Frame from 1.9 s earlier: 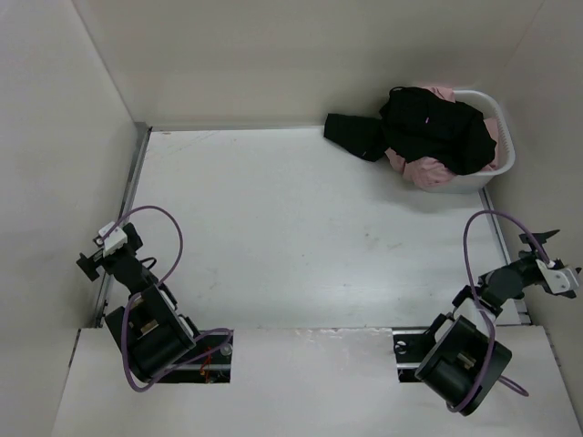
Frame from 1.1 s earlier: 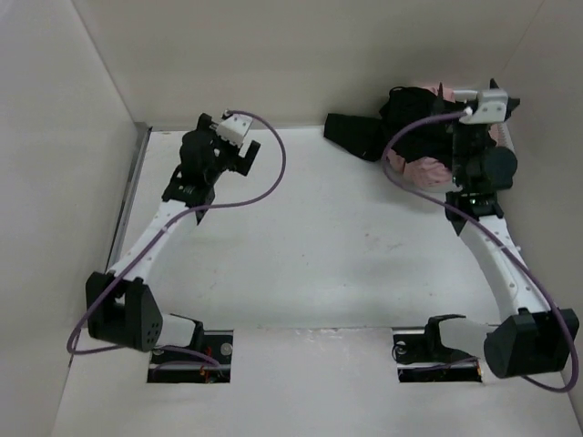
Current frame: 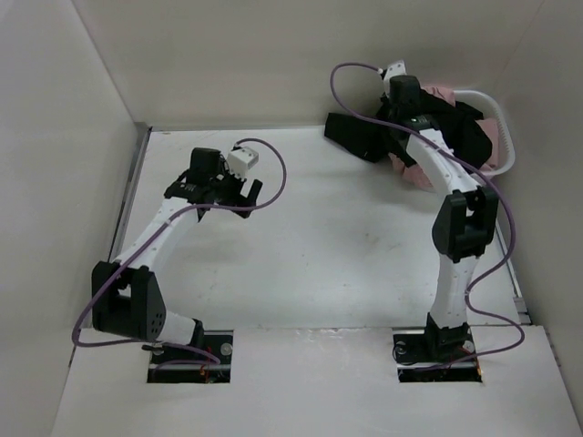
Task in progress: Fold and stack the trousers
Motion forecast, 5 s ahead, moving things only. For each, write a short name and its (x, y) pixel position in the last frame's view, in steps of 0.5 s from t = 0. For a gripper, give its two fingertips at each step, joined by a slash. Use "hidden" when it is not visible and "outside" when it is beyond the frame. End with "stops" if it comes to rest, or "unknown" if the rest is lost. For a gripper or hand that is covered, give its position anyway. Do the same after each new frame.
black trousers: (414, 131) (345, 87) (277, 216) (279, 221) (281, 216) (281, 209) (278, 212) stops
robot's left gripper: (229, 189)/(255, 206) (174, 181)/(209, 186) (145, 159)/(185, 164) (228, 259)/(241, 290) (244, 253)/(246, 255) (173, 126)/(176, 128) (207, 230)/(217, 256) (158, 240)/(175, 264) (133, 235)/(140, 246) (98, 243)/(100, 245) (92, 239)/(94, 240)
robot's right gripper: (408, 110)/(408, 110) (298, 42)/(298, 42) (340, 169)/(374, 167) (327, 197)/(354, 203) (310, 211)/(312, 212) (341, 102)/(341, 102) (360, 199)/(383, 212) (385, 213)/(406, 234) (379, 204)/(396, 224) (372, 226)/(386, 249) (377, 229)/(377, 229)

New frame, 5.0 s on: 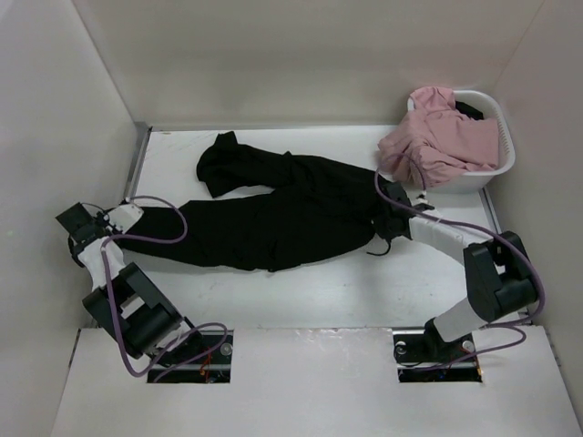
black trousers: (275, 210) (288, 218) (302, 225) (302, 240) (300, 246) (300, 246) (300, 246) (302, 248) (302, 248) (300, 249) (293, 248)
robot's left gripper: (92, 238)/(94, 240) (24, 91)/(28, 92) (62, 188)/(65, 190) (102, 245)/(113, 255) (147, 160)/(166, 184) (212, 153)/(232, 161) (230, 154)/(241, 158) (202, 163)/(204, 163) (232, 131)/(251, 138) (247, 152)/(249, 153) (161, 166)/(163, 166)
robot's right gripper: (377, 229)/(377, 229) (429, 56)/(429, 56) (415, 215)/(415, 215) (420, 260)/(425, 270) (426, 221)/(448, 247) (417, 206)/(435, 231) (411, 207)/(423, 230) (417, 230)/(417, 230) (410, 229)/(411, 230) (410, 223)/(410, 223) (415, 201)/(436, 223)

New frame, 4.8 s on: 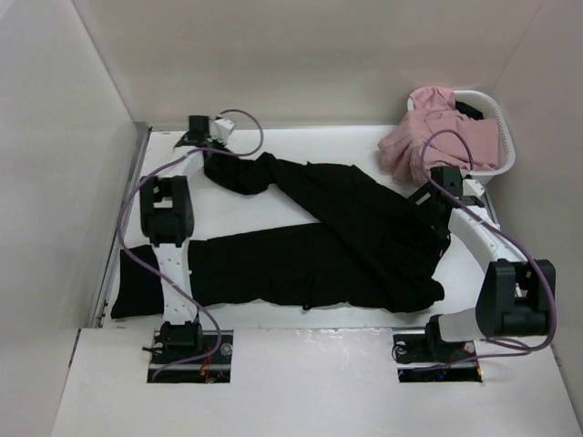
black trousers: (299, 249) (284, 248) (274, 249) (265, 249) (260, 249) (272, 227) (276, 240) (276, 250) stops
robot's left gripper: (213, 162)/(214, 162) (149, 182)/(151, 183) (130, 187)/(132, 188) (117, 191)/(119, 192) (110, 194)/(112, 195) (102, 160)/(104, 161) (113, 202)/(115, 204) (138, 255)/(140, 257) (139, 253)/(141, 254) (126, 242)/(128, 244) (109, 222)/(111, 224)
robot's right gripper: (415, 203)/(435, 227) (399, 198)/(421, 216) (380, 181)/(399, 201) (372, 184)/(386, 206) (360, 201)/(361, 203) (377, 166)/(377, 166) (387, 212)/(397, 225) (382, 168)/(400, 192) (365, 171)/(381, 193) (375, 182)/(375, 182) (400, 211)/(400, 211)

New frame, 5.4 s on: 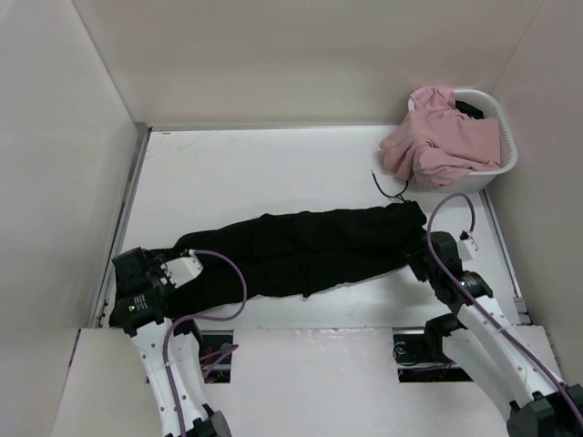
black trousers: (270, 259) (271, 259) (272, 259) (273, 259) (273, 259) (271, 254) (271, 239) (275, 250) (276, 255) (277, 251) (281, 245)
robot's left gripper: (137, 278)/(144, 288) (124, 249)/(140, 275) (142, 277)/(157, 299) (110, 281)/(130, 294) (117, 290)/(119, 291) (89, 245)/(91, 246) (77, 204)/(79, 206) (123, 299)/(127, 305) (75, 277)/(92, 297) (122, 261)/(136, 278) (131, 214)/(139, 224)
robot's right gripper: (404, 248)/(410, 259) (393, 211)/(413, 234) (377, 203)/(396, 225) (377, 209)/(396, 231) (380, 214)/(393, 228) (394, 209)/(394, 209) (408, 198)/(409, 199) (416, 229)/(430, 254) (410, 226)/(422, 253) (409, 228)/(416, 242) (424, 236)/(424, 236)

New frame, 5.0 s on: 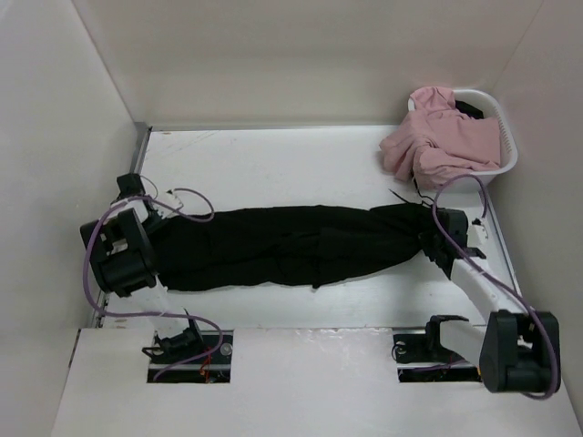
black trousers: (281, 246) (281, 238) (281, 238) (283, 238) (292, 243) (292, 245) (292, 244) (291, 243) (285, 238) (275, 235) (265, 232)
robot's left gripper: (131, 225)/(138, 235) (121, 173)/(137, 193) (157, 250)/(163, 271) (161, 251)/(161, 253) (144, 241)/(145, 243) (131, 198)/(141, 222) (296, 193)/(301, 213) (330, 259)/(328, 279) (308, 221)/(312, 242) (209, 220)/(222, 237) (190, 221)/(205, 236)
robot's right gripper: (422, 238)/(422, 238) (422, 223)/(422, 224) (420, 225)/(421, 226) (423, 226)/(424, 227) (436, 240)/(436, 242) (426, 234)/(440, 262) (428, 239)/(443, 268) (438, 244)/(446, 274) (434, 247)/(435, 250) (442, 217)/(443, 218) (316, 201)/(317, 201)

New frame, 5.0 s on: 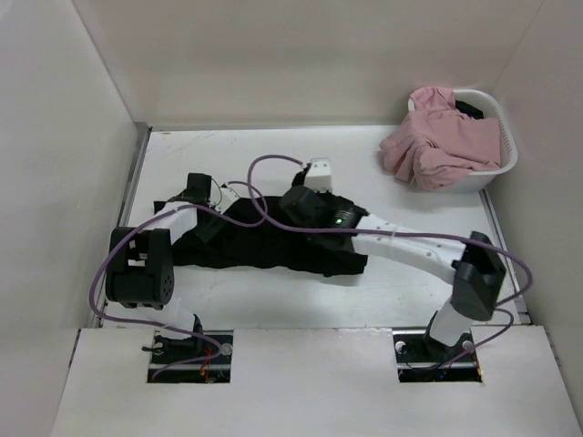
black trousers: (265, 232) (264, 232) (263, 232) (254, 233) (250, 233) (251, 230) (286, 220) (309, 213) (292, 213) stops
robot's left gripper: (190, 221)/(205, 236) (186, 217)/(203, 230) (193, 204)/(210, 218) (272, 182)/(287, 199) (260, 220)/(266, 227) (242, 233)/(251, 246) (201, 203)/(220, 217) (220, 212)/(238, 222) (224, 208)/(240, 214) (217, 181)/(238, 189) (251, 207)/(269, 215)
robot's right gripper: (316, 201)/(316, 201) (250, 225)/(280, 216) (343, 221)/(366, 234) (338, 235)/(348, 244) (333, 227)/(348, 242) (329, 237)/(329, 237) (364, 185)/(364, 185) (319, 181)/(319, 181) (255, 190)/(279, 192) (283, 171)/(309, 175) (327, 218)/(348, 230)

